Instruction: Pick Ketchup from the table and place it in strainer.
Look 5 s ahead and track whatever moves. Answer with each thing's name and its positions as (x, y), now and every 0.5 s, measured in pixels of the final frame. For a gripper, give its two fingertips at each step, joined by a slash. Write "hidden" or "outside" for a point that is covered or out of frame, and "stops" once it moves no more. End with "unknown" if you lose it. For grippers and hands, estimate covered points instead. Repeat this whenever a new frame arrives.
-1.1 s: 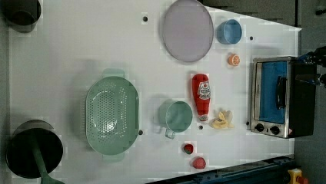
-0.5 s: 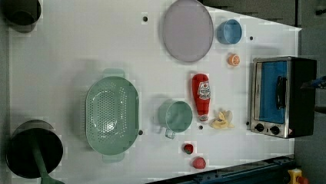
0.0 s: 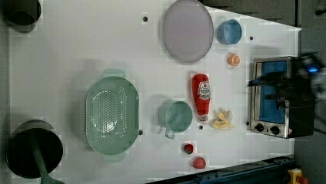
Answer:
red ketchup bottle: (201, 96) (201, 96) (201, 96) (201, 96) (207, 92) (221, 87) (230, 84) (190, 95) (146, 108) (111, 118) (111, 114)
black robot gripper: (248, 85)/(265, 97) (213, 99)/(230, 99) (205, 92)/(222, 93) (194, 98)/(210, 98) (197, 96)/(213, 96) (210, 89)/(228, 91) (216, 85)/(236, 88) (178, 96)/(199, 99) (139, 109)/(159, 111) (117, 118)/(137, 119) (181, 102)/(200, 108)

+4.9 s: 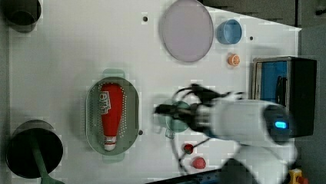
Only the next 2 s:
black robot gripper: (155, 109)/(175, 111) (263, 80)/(277, 99) outside outside (299, 86)/(312, 110)

